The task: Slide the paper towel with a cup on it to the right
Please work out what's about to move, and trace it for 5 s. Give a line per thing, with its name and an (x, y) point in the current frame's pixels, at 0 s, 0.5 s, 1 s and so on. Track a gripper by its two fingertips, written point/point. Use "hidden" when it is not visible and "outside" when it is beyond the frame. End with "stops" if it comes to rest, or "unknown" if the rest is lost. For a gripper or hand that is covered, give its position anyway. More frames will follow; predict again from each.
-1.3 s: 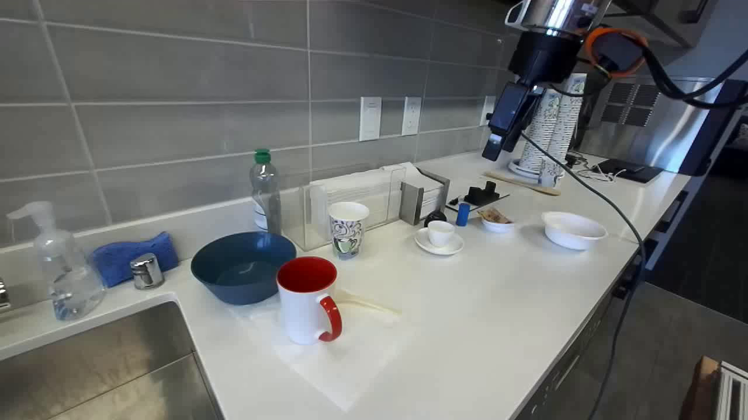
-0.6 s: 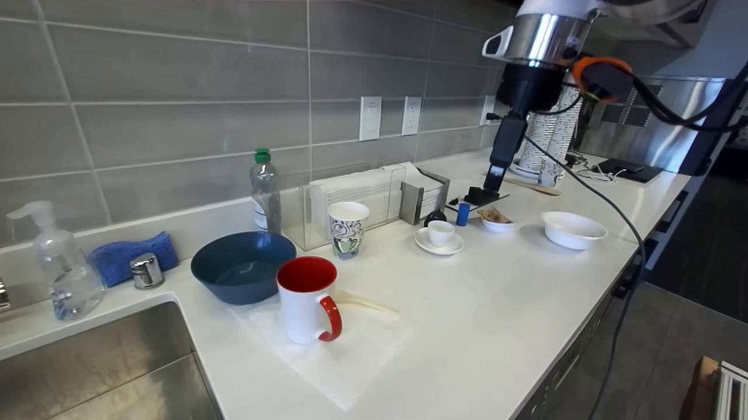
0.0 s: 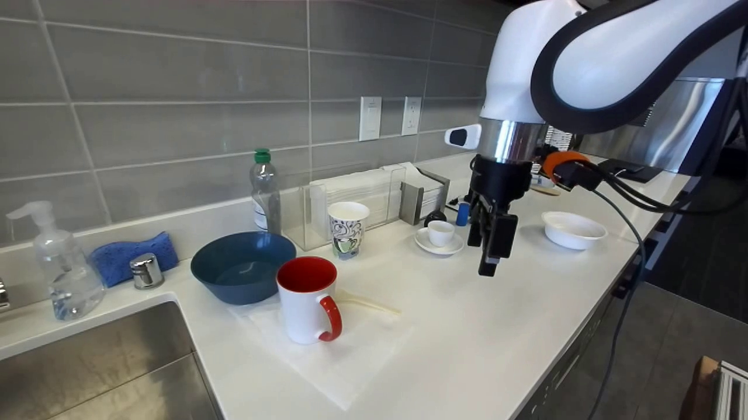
white paper towel: (324, 331) (324, 331) (324, 331) (324, 331) (324, 331) (324, 331) (324, 331) (340, 332) (368, 330) (402, 323) (427, 310)
white and red mug: (309, 300) (309, 300) (309, 300) (309, 300) (309, 300) (309, 300) (309, 300) (326, 301) (356, 300) (397, 296) (427, 289)
dark blue bowl: (243, 267) (243, 267) (243, 267) (243, 267) (243, 267) (243, 267) (243, 267) (249, 268) (264, 270) (288, 271) (309, 273)
cream plastic utensil: (365, 302) (365, 302) (365, 302) (365, 302) (365, 302) (365, 302) (365, 302) (378, 303) (402, 303) hidden hidden
gripper: (474, 246)/(485, 273) (452, 248)/(462, 279) (409, 274)/(412, 302) (367, 310)/(367, 319) (354, 321)/(354, 321) (365, 324)/(365, 324) (366, 324)/(366, 324) (378, 326)/(378, 326) (407, 325)/(407, 325) (443, 319)/(443, 320) (462, 307)/(462, 307)

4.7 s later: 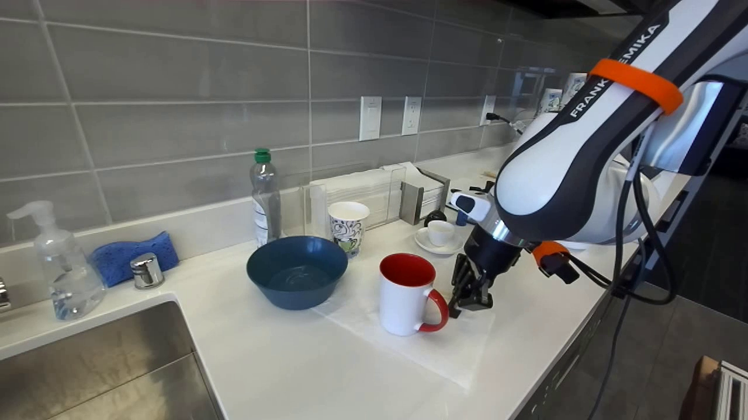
white paper towel: (413, 320) (434, 305) (456, 302) (473, 298) (479, 295) stops
white and red mug: (410, 294) (435, 287) (461, 281) (479, 277) (486, 275) (492, 273) stops
dark blue bowl: (297, 272) (316, 273) (331, 272) stops
gripper: (451, 315)/(451, 316) (469, 305)/(469, 305) (491, 298)/(492, 299) (507, 295)/(507, 296) (511, 292)/(511, 293) (515, 288)/(515, 288) (513, 285)/(515, 290) (507, 277)/(518, 296) (509, 267)/(525, 294) (519, 247)/(535, 272) (517, 210)/(530, 232)

